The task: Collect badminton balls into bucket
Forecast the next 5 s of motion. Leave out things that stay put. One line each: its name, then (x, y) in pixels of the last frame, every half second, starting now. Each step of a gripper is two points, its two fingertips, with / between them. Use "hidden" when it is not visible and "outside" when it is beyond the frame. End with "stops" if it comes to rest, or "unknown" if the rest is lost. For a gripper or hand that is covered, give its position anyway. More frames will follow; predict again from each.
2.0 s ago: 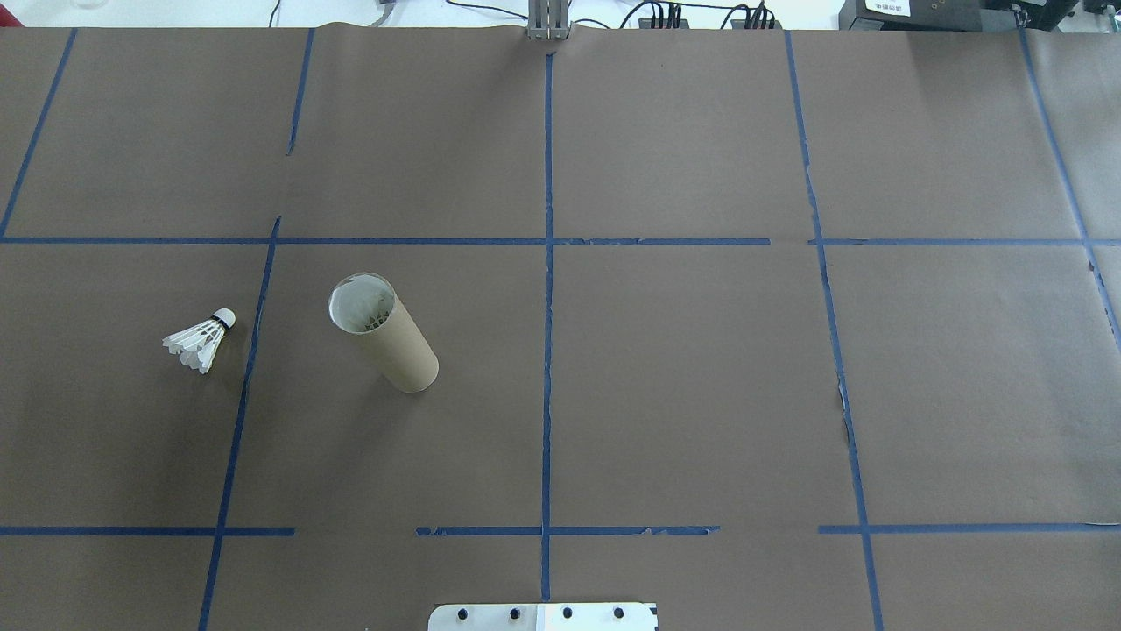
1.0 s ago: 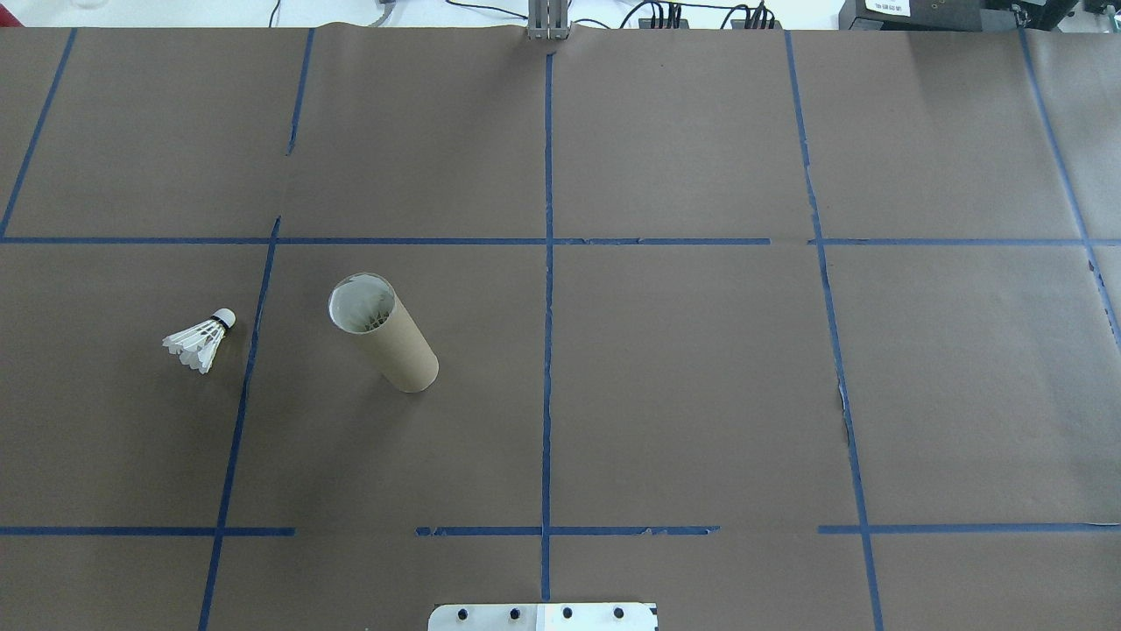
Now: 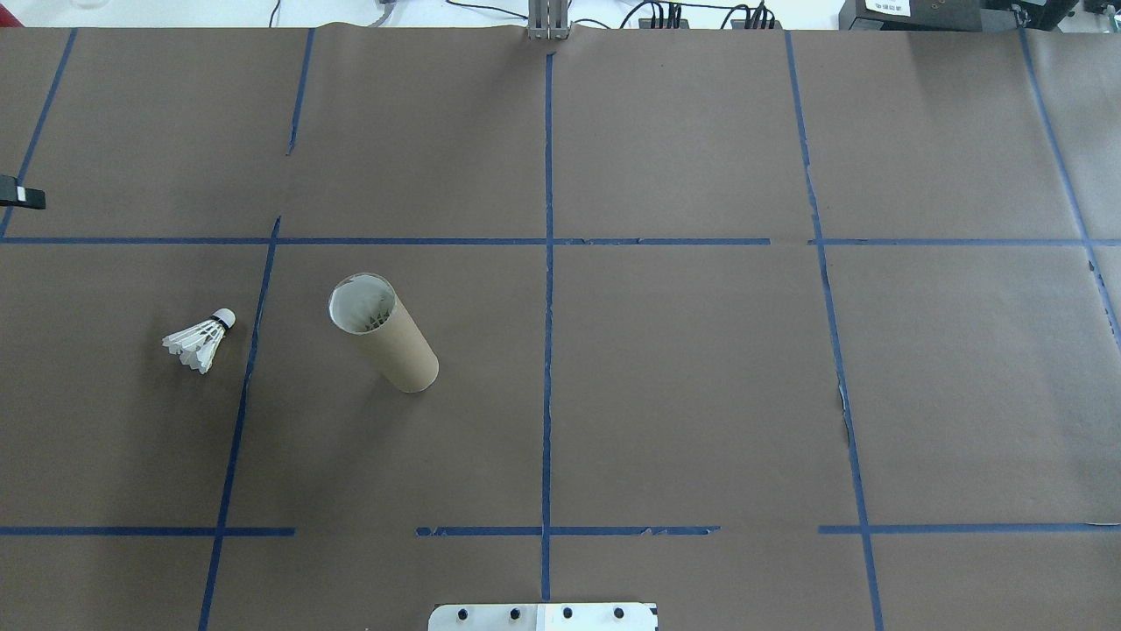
white feather shuttlecock: (200, 340) (200, 340) (200, 340) (200, 340) (201, 338) (201, 337) (207, 351) (174, 339) (151, 322) (170, 219) (228, 226)
black two-finger gripper: (44, 200)/(0, 217) (118, 254)/(72, 284) (182, 293)/(147, 344) (199, 300)/(170, 351) (210, 312)/(182, 345) (205, 319)/(191, 334) (208, 337)/(200, 342) (175, 323)/(168, 328) (155, 306)/(149, 311) (190, 202)/(180, 203) (261, 210)/(249, 210)

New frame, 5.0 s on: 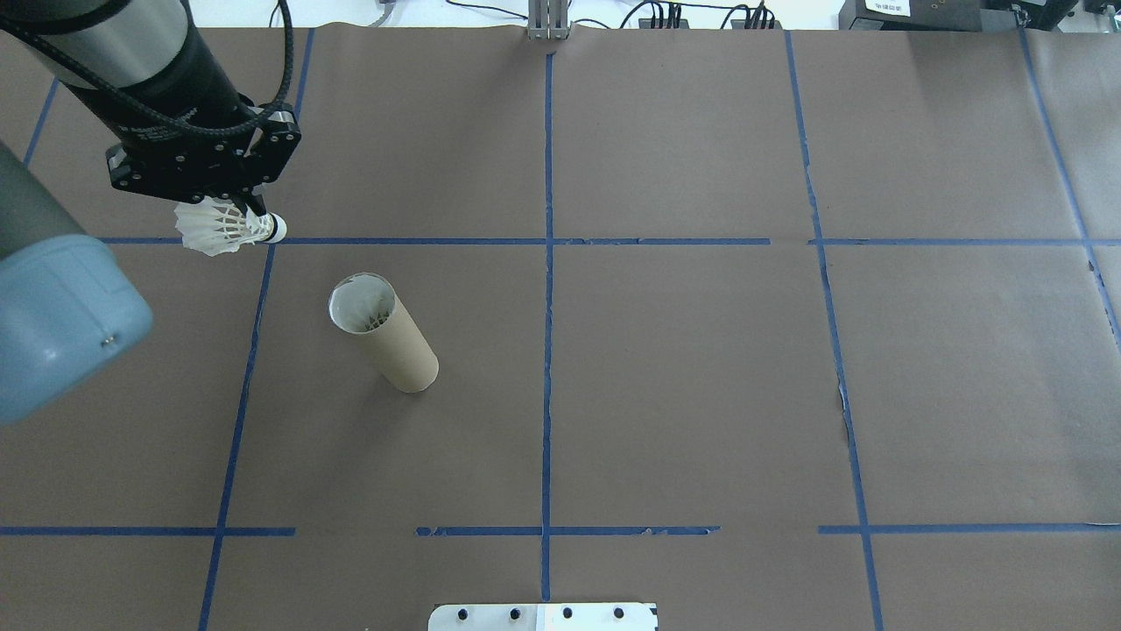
white feather shuttlecock: (228, 226) (297, 274) hidden hidden hidden hidden (363, 303) stops
black two-finger gripper: (261, 210)/(249, 210) (327, 266)/(316, 267) (366, 284)/(356, 284) (368, 281)/(357, 281) (368, 286)/(357, 286) (397, 269)/(314, 269) (329, 186)/(222, 189) (162, 117)/(55, 105) outside outside outside

